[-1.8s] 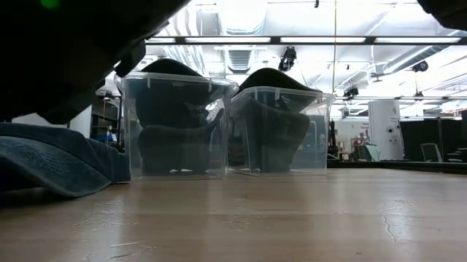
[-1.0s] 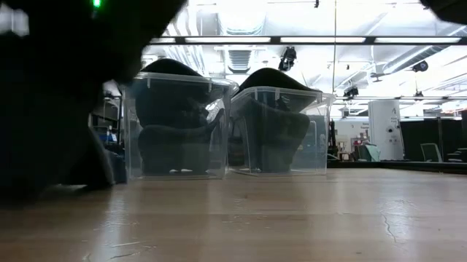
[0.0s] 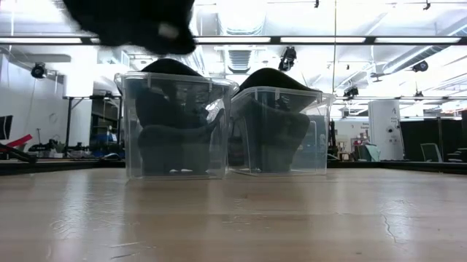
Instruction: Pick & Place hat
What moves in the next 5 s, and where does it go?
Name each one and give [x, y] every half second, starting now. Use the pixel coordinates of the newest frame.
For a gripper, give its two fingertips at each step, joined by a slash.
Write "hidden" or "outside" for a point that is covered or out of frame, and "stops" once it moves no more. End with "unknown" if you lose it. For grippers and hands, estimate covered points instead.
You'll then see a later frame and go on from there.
dark blue baseball cap: [134, 15] [208, 1] hidden hidden hidden hidden hidden hidden hidden hidden hidden

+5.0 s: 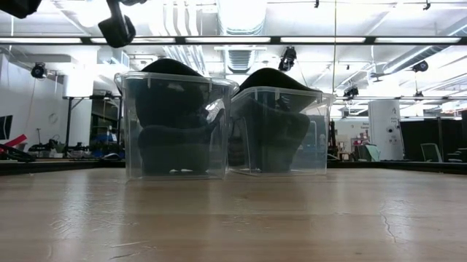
dark blue baseball cap: hidden hidden hidden [196, 42] [181, 65] [176, 80] [172, 78] stops
robot's left gripper: outside outside outside outside outside outside outside outside outside outside [109, 5]/[109, 5]
robot's right gripper: outside outside outside outside [188, 39]/[188, 39] [176, 68]/[176, 67] [164, 46]/[171, 41] [202, 41]/[207, 38] outside outside outside

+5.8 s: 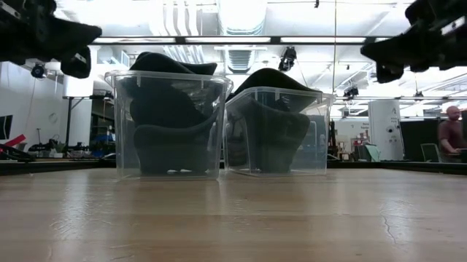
robot's left gripper: [98, 27]/[98, 27] [93, 44]/[93, 44] [98, 49]/[98, 49] stops
robot's right gripper: [361, 49]/[360, 49] [367, 63]/[367, 63] [366, 68]/[366, 68] stops

